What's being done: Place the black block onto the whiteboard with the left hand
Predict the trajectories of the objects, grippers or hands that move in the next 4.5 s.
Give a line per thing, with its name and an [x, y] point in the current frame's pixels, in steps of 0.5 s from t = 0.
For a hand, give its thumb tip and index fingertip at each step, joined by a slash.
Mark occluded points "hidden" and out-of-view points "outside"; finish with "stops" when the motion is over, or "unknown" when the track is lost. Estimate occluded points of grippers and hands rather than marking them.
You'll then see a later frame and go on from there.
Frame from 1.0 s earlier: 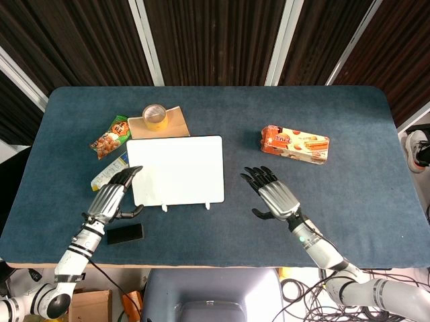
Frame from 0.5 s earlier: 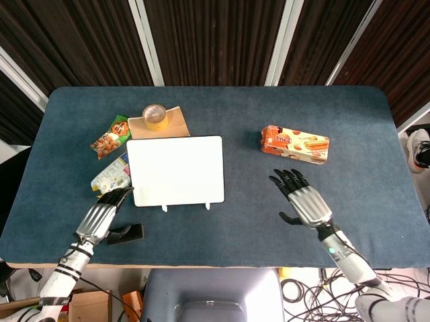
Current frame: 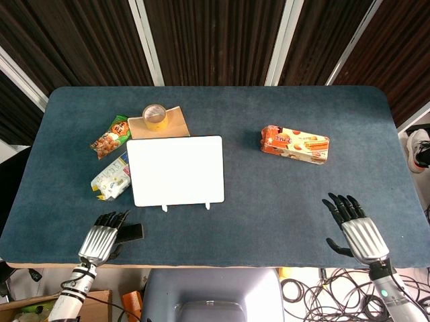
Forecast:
black block: [125, 234] [125, 234] [128, 228] [138, 200] [151, 173] [157, 168] [157, 170] [159, 175] stops
left robot hand: [121, 245]/[129, 211] [126, 246]/[132, 222] [128, 237]/[132, 215] [138, 210]/[140, 189] [152, 183]/[153, 162] [158, 177]/[160, 157] [158, 178]/[161, 158] [161, 184]/[163, 159] [161, 186]/[163, 154] [115, 221]/[118, 180]
right robot hand: [328, 239]/[322, 200] [336, 242]/[333, 203] [337, 242]/[334, 203] [337, 243]/[335, 202] [340, 241]/[338, 201] [342, 241]/[340, 201] [341, 241]/[339, 202] [343, 242]/[341, 202] [343, 242]/[341, 202] [347, 246]/[345, 205]

